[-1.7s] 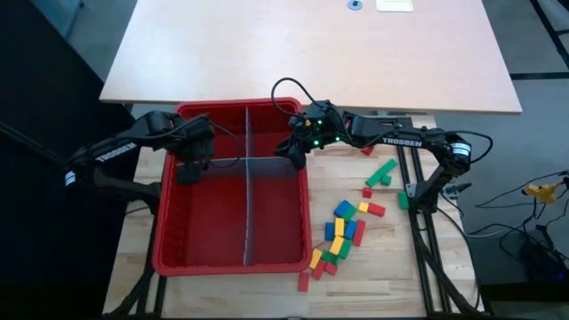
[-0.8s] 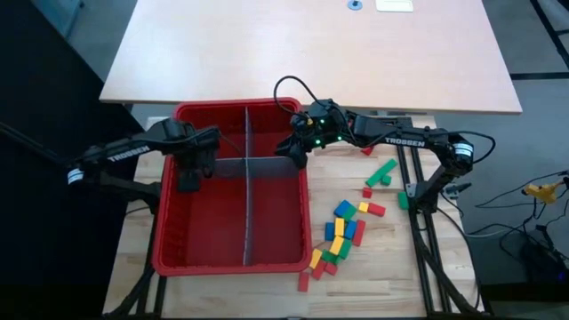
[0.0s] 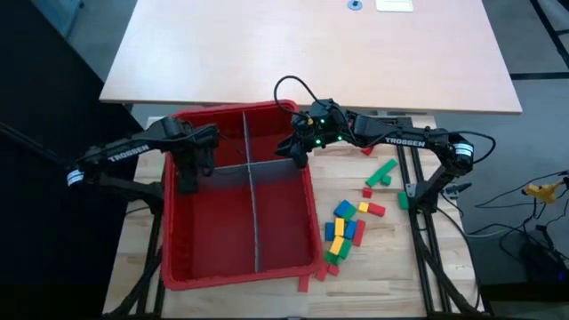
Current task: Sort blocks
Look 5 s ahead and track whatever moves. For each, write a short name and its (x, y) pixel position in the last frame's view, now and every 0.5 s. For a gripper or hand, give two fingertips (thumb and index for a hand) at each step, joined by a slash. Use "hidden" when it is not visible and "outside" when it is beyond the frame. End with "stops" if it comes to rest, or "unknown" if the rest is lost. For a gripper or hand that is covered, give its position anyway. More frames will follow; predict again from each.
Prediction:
red divided bin: (241, 196) (245, 198) (246, 198) (246, 198) (246, 198) (246, 198) (242, 198) (228, 206) stops
red cube: (333, 269) (342, 273) stops
left gripper: (204, 176)/(208, 174) (204, 175)/(208, 173) (197, 169)/(201, 166) (197, 148)/(200, 145) (201, 146)/(203, 142) (198, 142)/(201, 139) (205, 140)/(208, 137) (210, 139)/(212, 135) (212, 139)/(214, 135) (214, 138)/(216, 135) (217, 140)/(220, 137)
right gripper: (275, 153)/(276, 147) (275, 152)/(276, 146) (275, 151)/(277, 145) (285, 139)/(288, 134) (304, 127)/(305, 123) (307, 140)/(308, 134) (301, 148)/(302, 142) (293, 158)/(294, 153) stops

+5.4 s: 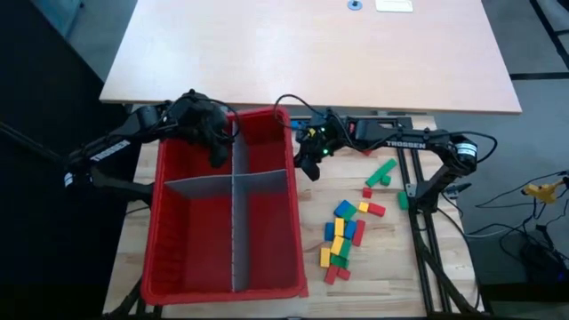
red divided bin: (224, 207) (223, 214) (223, 216) (223, 214) (223, 214) (227, 221) stops
right gripper: (292, 164)/(293, 158) (295, 176)/(296, 171) (297, 183)/(298, 178) (296, 181)/(297, 176) (297, 187)/(298, 181) (307, 207)/(305, 204) (304, 196)/(302, 193) (300, 171)/(300, 168) (297, 147)/(297, 143) (301, 143)/(301, 139) (311, 152)/(310, 149)

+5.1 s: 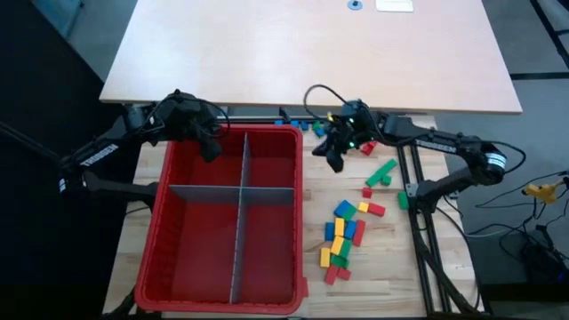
red rectangular block: (302, 287) (302, 287) (302, 287) (302, 287) (302, 287) (302, 287) (303, 286) (304, 285) (310, 277) hidden hidden
left gripper: (220, 134)/(221, 131) (216, 129)/(217, 125) (212, 123)/(212, 120) (211, 125)/(211, 122) (211, 128)/(211, 125) (210, 131)/(210, 128) stops
right gripper: (313, 154)/(312, 151) (320, 187)/(319, 185) (327, 221)/(325, 218) (323, 241)/(320, 238) (315, 257)/(313, 254) (309, 272)/(306, 269) (307, 278)/(305, 275) (305, 285)/(303, 281) (310, 283)/(307, 279) (320, 276)/(317, 272) (333, 265)/(330, 261)

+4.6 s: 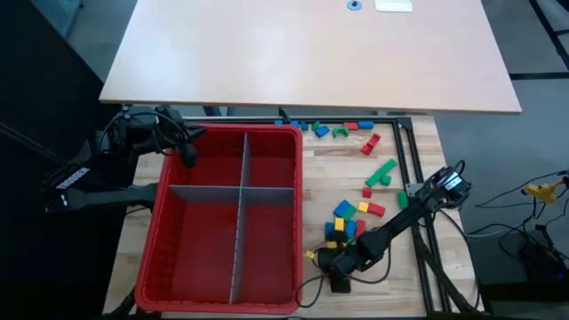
yellow rectangular block: (332, 249) hidden hidden hidden hidden (355, 240) (355, 240) (355, 240) (355, 240) (353, 241) (349, 243)
yellow rectangular block: (340, 244) (348, 239) hidden hidden hidden (363, 237) (363, 237) (363, 237) (363, 237) (361, 238) (358, 240)
long red block: (359, 233) (371, 230) hidden hidden hidden hidden hidden hidden hidden hidden hidden
left gripper: (206, 131)/(206, 128) (206, 131)/(206, 128) (206, 131)/(206, 128) (207, 132)/(207, 129) (209, 132)/(209, 130) (210, 133)/(210, 131) (211, 135)/(211, 132) (212, 137)/(212, 134) (215, 135)/(215, 132) (227, 127)/(227, 124) (231, 119)/(231, 117)
right gripper: (323, 274)/(320, 269) (335, 263)/(333, 259) (349, 248)/(347, 244) (353, 247)/(351, 243) (357, 247)/(354, 242) (361, 246)/(358, 242) (360, 246)/(358, 241) (360, 246)/(357, 242) (360, 248)/(357, 243) (360, 246)/(357, 241) (356, 243)/(354, 238)
human hand: outside outside outside outside outside outside outside outside outside (75, 49)/(96, 60) (58, 57)/(76, 69)

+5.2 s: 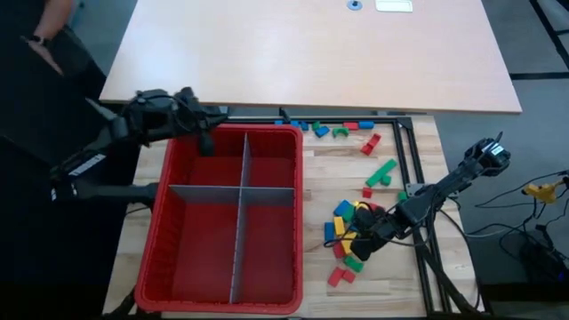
left gripper: (229, 116)/(229, 114) (215, 116)/(215, 113) (204, 116)/(204, 113) (206, 118)/(206, 115) (207, 120)/(207, 117) (209, 124)/(209, 121) (213, 129)/(213, 126) (217, 134)/(217, 131) (221, 133)/(221, 131) (225, 129)/(225, 126) (230, 125)/(230, 123)
right gripper: (355, 242)/(352, 237) (351, 238)/(348, 234) (348, 235)/(345, 231) (347, 235)/(344, 230) (340, 231)/(337, 226) (331, 224)/(329, 218) (324, 218)/(325, 209) (317, 211)/(321, 199) (312, 206)/(316, 192) (309, 202)/(310, 186) (307, 199)/(306, 181)
human hand: (46, 62)/(62, 75) (29, 84)/(51, 95) (11, 109)/(41, 120) (9, 142)/(26, 152) outside outside outside outside outside outside outside

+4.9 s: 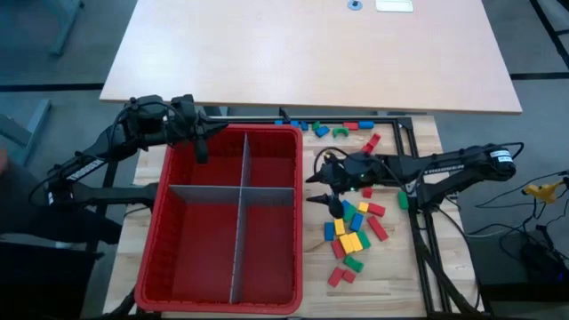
blue rectangular block: (342, 209) hidden hidden (342, 209) (342, 209) (342, 209) (341, 209) (341, 208) (330, 196) (328, 192) hidden
green rectangular block: (349, 213) (349, 213) (349, 213) (349, 213) (349, 213) hidden hidden hidden hidden (361, 217) (361, 217)
left gripper: (229, 125)/(229, 123) (237, 125)/(237, 123) (246, 125)/(246, 123) (249, 138)/(249, 135) (249, 140)/(249, 137) (249, 142)/(249, 137) (248, 145)/(248, 137) stops
right gripper: (306, 199)/(305, 181) (310, 200)/(308, 182) (315, 201)/(311, 182) (330, 198)/(327, 178) (339, 197)/(336, 176) (343, 204)/(338, 184) (346, 212)/(338, 194) (346, 213)/(337, 195) (346, 208)/(338, 191) (338, 202)/(332, 186) (332, 197)/(327, 182)

